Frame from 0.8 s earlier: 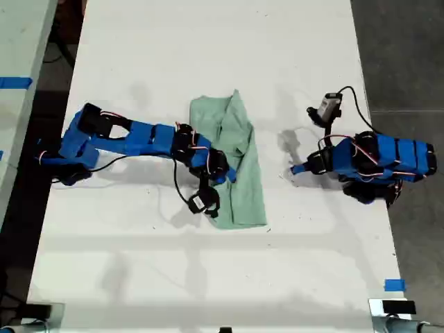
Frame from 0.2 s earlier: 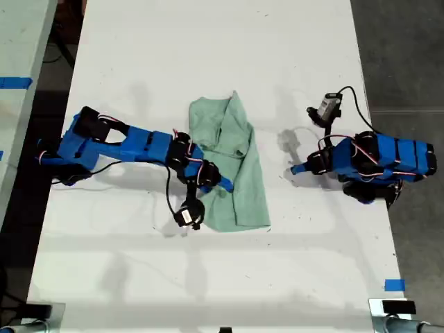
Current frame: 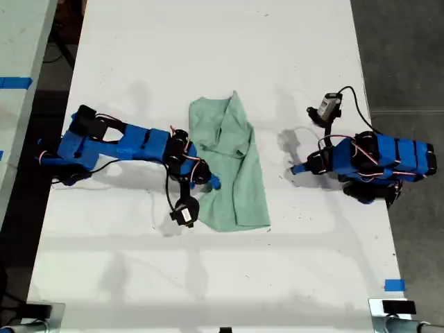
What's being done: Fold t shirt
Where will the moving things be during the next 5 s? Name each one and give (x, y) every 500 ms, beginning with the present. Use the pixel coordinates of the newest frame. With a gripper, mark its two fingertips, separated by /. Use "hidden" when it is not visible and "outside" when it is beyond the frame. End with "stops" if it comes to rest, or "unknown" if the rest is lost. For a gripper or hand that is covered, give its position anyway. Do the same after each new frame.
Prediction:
robot's left gripper: (198, 186)/(214, 188) (170, 182)/(186, 179) (134, 187)/(150, 181) (127, 190)/(142, 184) (126, 188)/(139, 182) (149, 164)/(150, 162) (151, 156)/(152, 155) stops

